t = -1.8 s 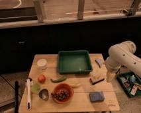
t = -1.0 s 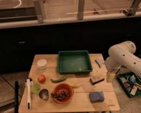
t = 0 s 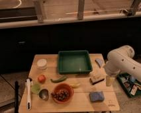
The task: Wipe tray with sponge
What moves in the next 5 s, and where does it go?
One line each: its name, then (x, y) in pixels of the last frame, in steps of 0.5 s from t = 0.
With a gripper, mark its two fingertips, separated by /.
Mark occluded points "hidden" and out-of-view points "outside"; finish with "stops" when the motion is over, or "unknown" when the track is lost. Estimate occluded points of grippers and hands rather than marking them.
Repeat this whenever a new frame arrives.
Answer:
robot's right gripper: (109, 86)/(105, 69) (109, 89)/(104, 73) (107, 93)/(103, 77) (106, 97)/(102, 81) (105, 100)/(101, 83) (104, 101)/(100, 85) (103, 103)/(98, 87) (102, 103)/(97, 88) (102, 103)/(97, 90) (101, 103)/(97, 91) (100, 98)/(98, 92)

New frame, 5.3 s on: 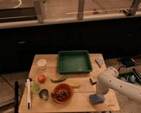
blue rectangular sponge: (97, 98) (97, 98) (97, 98) (97, 98) (97, 98) (97, 98) (97, 98) (97, 98) (97, 97) (97, 95) (96, 93)
robot's right gripper: (99, 96)/(98, 93) (100, 98)/(97, 89) (101, 100)/(96, 87) (101, 102)/(96, 88) (101, 104)/(95, 89) (101, 104)/(95, 90) (100, 104)/(94, 91) (99, 104)/(94, 91) (98, 103)/(94, 92) (98, 100)/(95, 92) (95, 92)/(95, 91)

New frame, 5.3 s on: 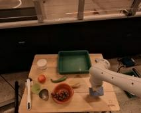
blue rectangular sponge: (96, 91) (94, 88) (92, 85) (90, 80) (88, 76) (87, 71) (86, 68) (85, 64) (84, 63) (84, 62) (83, 62)
robot's right gripper: (94, 89)/(94, 88) (91, 86)/(91, 85) (89, 83)/(88, 81) (87, 79)/(87, 78) (85, 75)/(85, 73) (84, 70)/(84, 69) (82, 66)/(82, 65) (82, 63)/(81, 62) (82, 61)/(81, 60) (81, 61)/(81, 60) (80, 61)/(80, 60)

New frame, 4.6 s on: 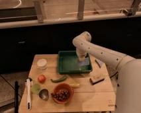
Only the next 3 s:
blue rectangular sponge: (84, 62) (82, 63) (81, 63) (80, 64) stops
robot's right gripper: (81, 61)/(81, 60) (80, 61)/(79, 60) (78, 62)/(78, 61) (77, 62)/(77, 61) (77, 63)/(77, 62) stops

